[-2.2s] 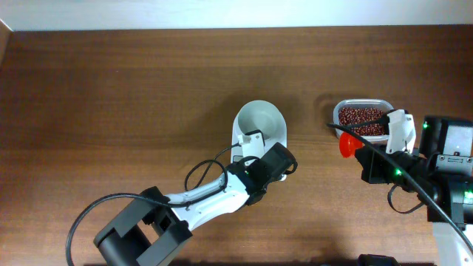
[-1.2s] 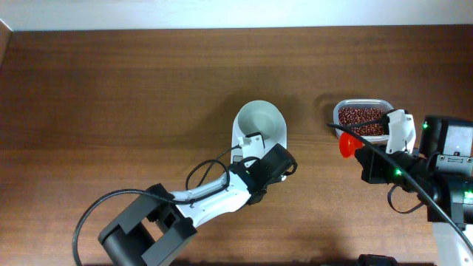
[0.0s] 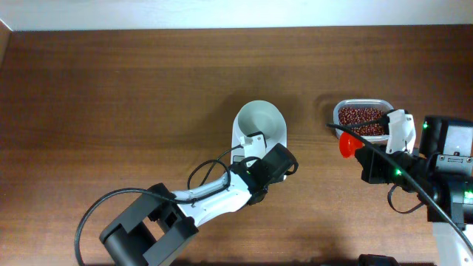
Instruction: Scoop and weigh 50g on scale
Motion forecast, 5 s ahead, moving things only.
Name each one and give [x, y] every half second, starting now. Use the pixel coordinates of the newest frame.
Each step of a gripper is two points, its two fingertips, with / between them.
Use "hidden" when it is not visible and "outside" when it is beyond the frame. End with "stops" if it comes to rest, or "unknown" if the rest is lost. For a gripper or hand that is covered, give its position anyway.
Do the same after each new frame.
red measuring scoop: [350, 145] [350, 145] [350, 145] [350, 145] [350, 145] [350, 128] [346, 120] [339, 133] [337, 136] stops
robot's left gripper: [265, 164]/[265, 164] [265, 163]/[265, 163] [264, 163]/[264, 163] [264, 163]/[264, 163] [257, 168]/[257, 168] [191, 141]/[233, 147] [186, 145]/[217, 176] [183, 149]/[209, 183] [180, 146]/[205, 180] [182, 146]/[206, 181] [180, 150]/[199, 188]
robot's right gripper: [357, 153]/[357, 153] [357, 153]/[357, 153] [357, 153]/[357, 153] [357, 153]/[357, 153] [357, 153]/[357, 153] [359, 133]/[360, 133] [353, 126]/[353, 126] [346, 143]/[347, 143] [347, 144]/[347, 145] [342, 145]/[343, 145] [342, 145]/[343, 145]

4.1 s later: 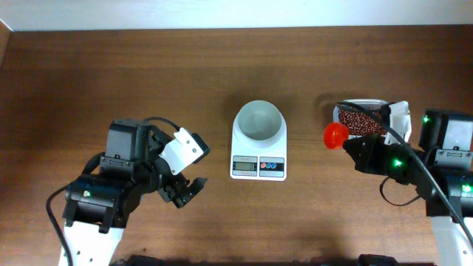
robot's left gripper: [180, 146]/[205, 180] [186, 144]/[208, 181] [180, 149]/[199, 188] [181, 146]/[202, 183] [182, 146]/[203, 184] [185, 146]/[205, 182] [185, 144]/[205, 180] [185, 144]/[205, 180] [185, 144]/[205, 180] [186, 140]/[206, 176] [187, 141]/[206, 175]

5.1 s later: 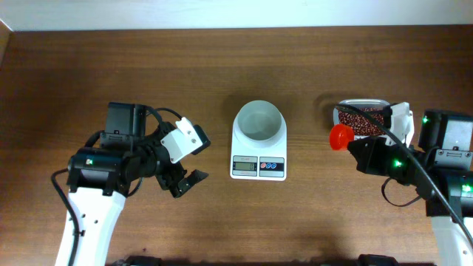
red measuring scoop: [341, 137] hidden hidden hidden hidden hidden [376, 123] [380, 121] [375, 120] [349, 115] [322, 110]
robot's right gripper: [349, 146]/[350, 146] [366, 137]/[366, 137] [374, 116]/[375, 116] [376, 119]/[377, 119] [372, 122]/[372, 122] [370, 126]/[370, 126] [380, 126]/[381, 126] [389, 124]/[389, 124] [393, 125]/[393, 125] [388, 123]/[388, 123] [366, 116]/[366, 116]

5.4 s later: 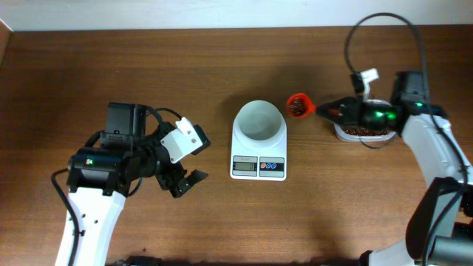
red measuring scoop: [302, 106] [288, 109] [275, 111] [265, 114] [267, 113] [269, 113] [268, 113] [270, 113] [271, 113] [272, 113] [268, 115]
robot's right gripper: [315, 110]/[315, 110] [287, 110]/[288, 110] [282, 114]/[282, 114] [274, 118]/[274, 118] [277, 116]/[277, 115] [276, 117]/[276, 117] stops

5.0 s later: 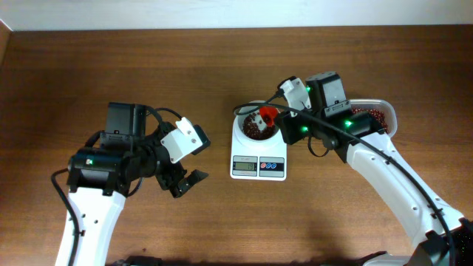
red measuring scoop: [268, 115] [270, 116] [271, 116] [267, 118] [266, 116] [270, 111] [289, 101] [336, 96] [371, 103] hidden hidden
robot's right gripper: [277, 120]/[277, 120] [280, 120]/[280, 120] [278, 123]/[278, 123] [275, 123]/[275, 123] [276, 123]/[276, 123] [275, 120]/[276, 120] [286, 108]/[286, 108] [345, 107]/[345, 107] [371, 119]/[371, 119] [372, 127]/[372, 127] [357, 129]/[357, 129]

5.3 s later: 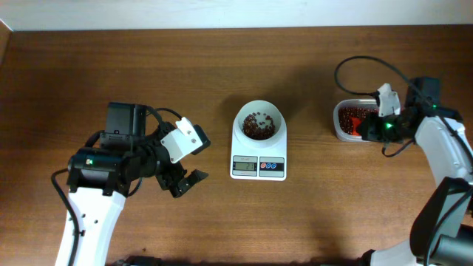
red measuring scoop: [356, 126] [361, 124] [366, 121] [367, 115] [343, 110] [296, 113] [272, 114] [271, 113] stops
robot's right gripper: [358, 130]/[358, 130] [369, 128]/[369, 128] [379, 126]/[379, 126] [379, 122]/[379, 122] [365, 114]/[365, 114] [306, 116]/[306, 116] [282, 117]/[282, 117] stops

